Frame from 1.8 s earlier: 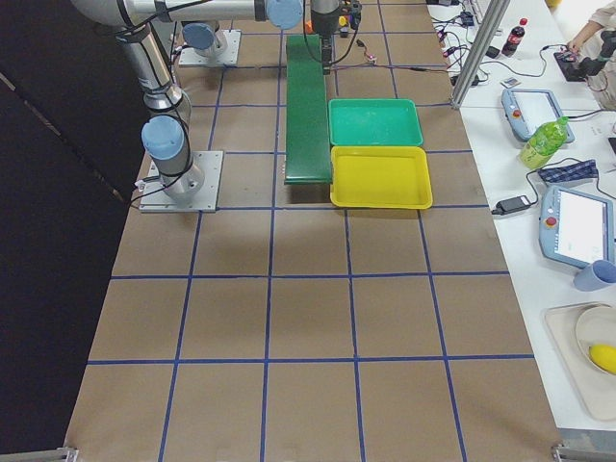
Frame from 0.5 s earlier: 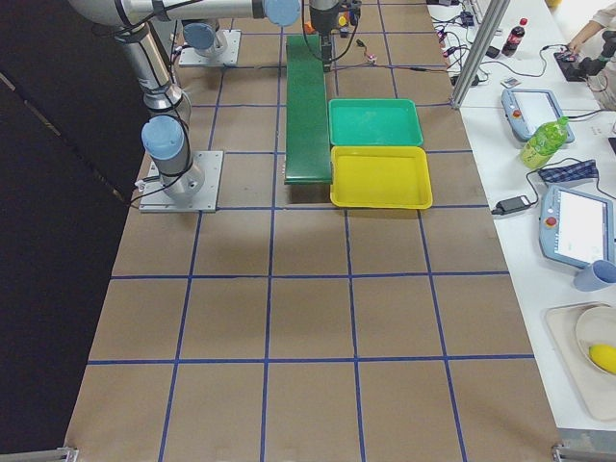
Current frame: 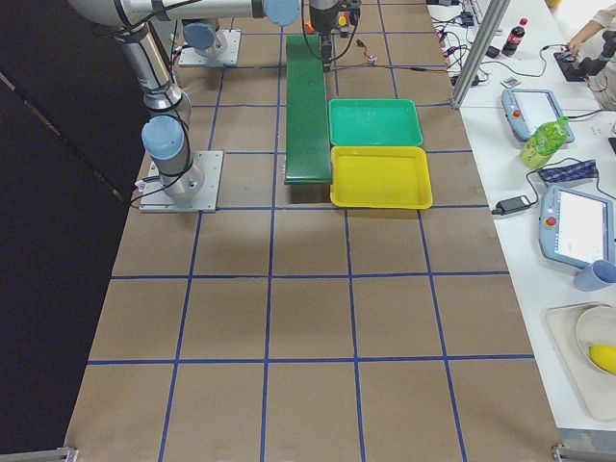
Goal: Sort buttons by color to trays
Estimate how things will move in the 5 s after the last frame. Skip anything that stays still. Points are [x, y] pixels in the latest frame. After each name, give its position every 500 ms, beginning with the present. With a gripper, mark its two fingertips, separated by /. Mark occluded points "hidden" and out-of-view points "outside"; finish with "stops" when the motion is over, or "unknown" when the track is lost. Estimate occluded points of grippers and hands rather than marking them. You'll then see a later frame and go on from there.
robot's left gripper: outside outside outside outside outside outside outside outside outside [354, 2]/[354, 11] [351, 4]/[352, 13]

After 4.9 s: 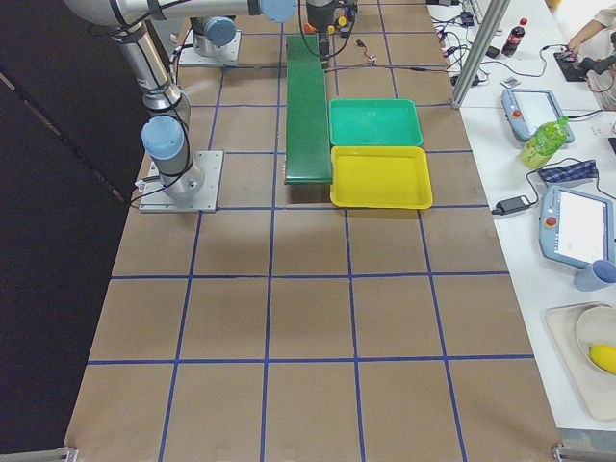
plain orange cylinder: [309, 27] [309, 27] [309, 27] [309, 27] [310, 27] [310, 30] [309, 33] [309, 36] [310, 38] [310, 41] [310, 44]
robot's left gripper: [351, 4]/[352, 13] [351, 8]/[351, 13] [352, 4]/[353, 8] outside [323, 7]/[324, 13] [314, 20]/[315, 25] [314, 28]/[314, 34] [313, 24]/[314, 33] outside/[322, 7] outside [314, 7]/[309, 15]

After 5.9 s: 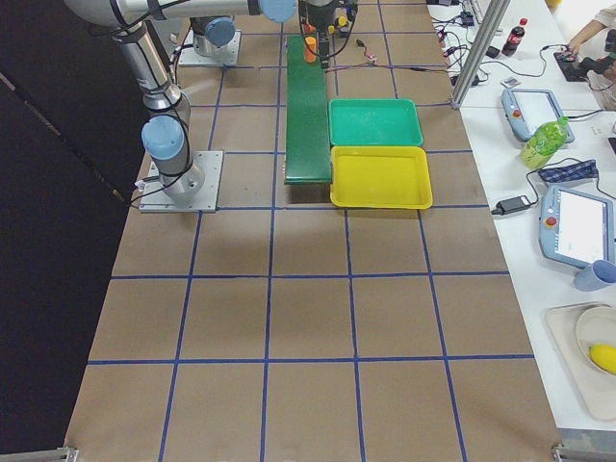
plain orange cylinder: [310, 49] [310, 53] [310, 56] [310, 59] [310, 62] [310, 65] [310, 68] [310, 72] [310, 75] [311, 78] [311, 81]
orange cylinder with white print: [310, 28] [310, 28] [310, 28] [310, 28] [309, 26] [308, 22] [308, 16] [307, 11] hidden hidden hidden
robot's left gripper: [314, 19]/[304, 25] [314, 19]/[304, 26] [315, 19]/[305, 26] [316, 18]/[306, 25] [316, 18]/[306, 26] [314, 23]/[307, 28] [315, 19]/[311, 24] [319, 11]/[318, 16] [322, 6]/[326, 11] [328, 8]/[336, 11] [323, 25]/[333, 27]

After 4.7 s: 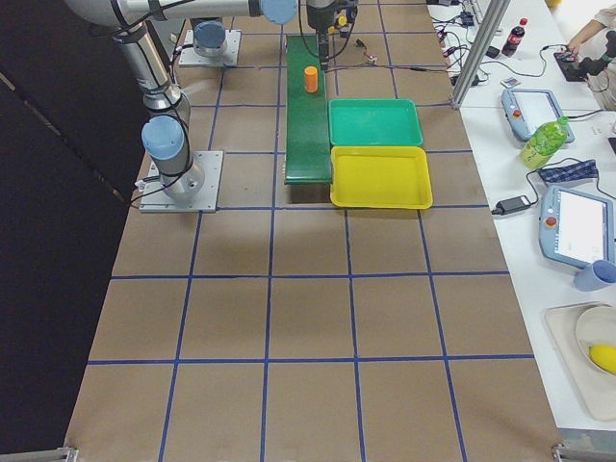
plain orange cylinder: [311, 79] [311, 82] [311, 86] [311, 89] [311, 93] [311, 96] [312, 100] [312, 103] [312, 107] [312, 110] [312, 114]
orange cylinder with white print: hidden hidden [309, 38] [309, 41] [309, 45] [309, 48] [308, 51] [308, 54] [308, 57] [308, 60] [308, 63]
robot's left gripper: [329, 12]/[338, 15] [317, 30]/[327, 32] [306, 34]/[317, 37] [306, 24]/[324, 29] outside/[332, 1] outside outside/[317, 8] [319, 3]/[314, 12] [320, 9]/[314, 16] [320, 17]/[315, 22] [320, 15]/[318, 18]

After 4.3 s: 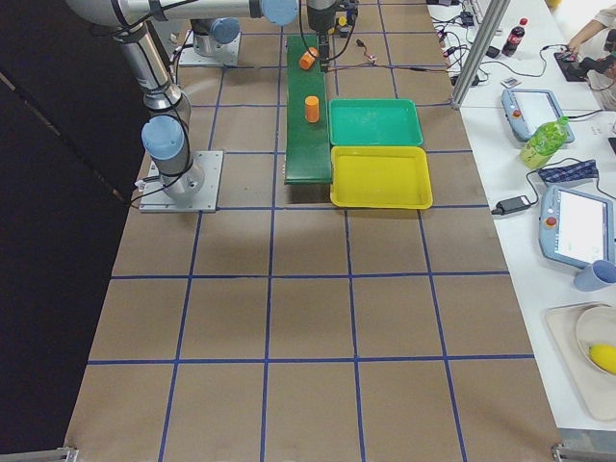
plain orange cylinder: [312, 109] [312, 112] [312, 116] [313, 120] [313, 124] [313, 127] [313, 131] [313, 135] [313, 139] [313, 142] [314, 146]
orange cylinder with white print: [308, 59] [308, 62] [308, 64] [309, 67] [309, 70] [309, 73] [308, 76] [307, 79] [306, 81] [307, 84] [307, 87]
green push button: hidden hidden hidden hidden hidden [306, 37] [306, 39] [306, 42] [306, 45] [306, 48] [306, 50]
robot's left gripper: [320, 13]/[314, 20] [319, 19]/[317, 22] [319, 9]/[317, 11] [316, 10]/[316, 13] [308, 27]/[308, 30] [305, 33]/[304, 37] [308, 24]/[307, 33] [328, 5]/[326, 14] [342, 2]/[336, 9] [344, 14]/[335, 20] [342, 21]/[337, 25]

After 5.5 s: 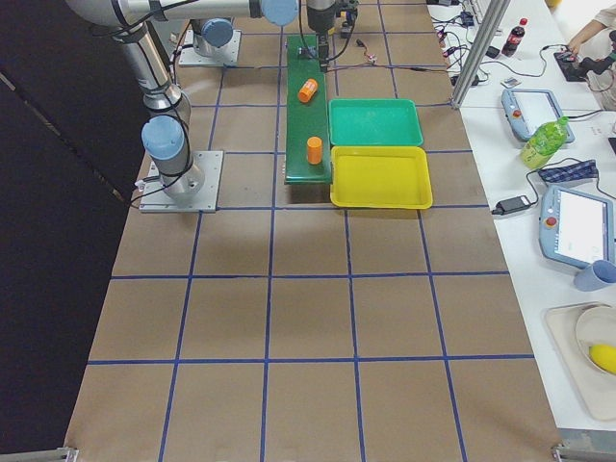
plain orange cylinder: [314, 150] [314, 154] [314, 158] [315, 163] [315, 167] [315, 183] [315, 200] stops
orange cylinder with white print: [307, 90] [307, 94] [307, 97] [307, 100] [308, 104] [308, 107] [308, 111] [308, 114] [308, 118] [308, 122] [308, 126]
green push button: [306, 53] [306, 56] [306, 59] [306, 62] [306, 64] [306, 68] [306, 71] [306, 74] [306, 77] [306, 80] [306, 83]
green push button: hidden hidden hidden hidden [310, 39] [310, 42] [309, 45] [309, 47] [309, 50] [309, 52] [309, 55]
robot's left gripper: [340, 17]/[337, 19] [331, 7]/[331, 10] [315, 19]/[316, 23] [310, 31]/[311, 35] [310, 33]/[313, 40] [321, 18]/[325, 27] [339, 13]/[345, 22] [348, 19]/[354, 28] [343, 22]/[351, 30] [342, 26]/[350, 34] [343, 30]/[348, 35]

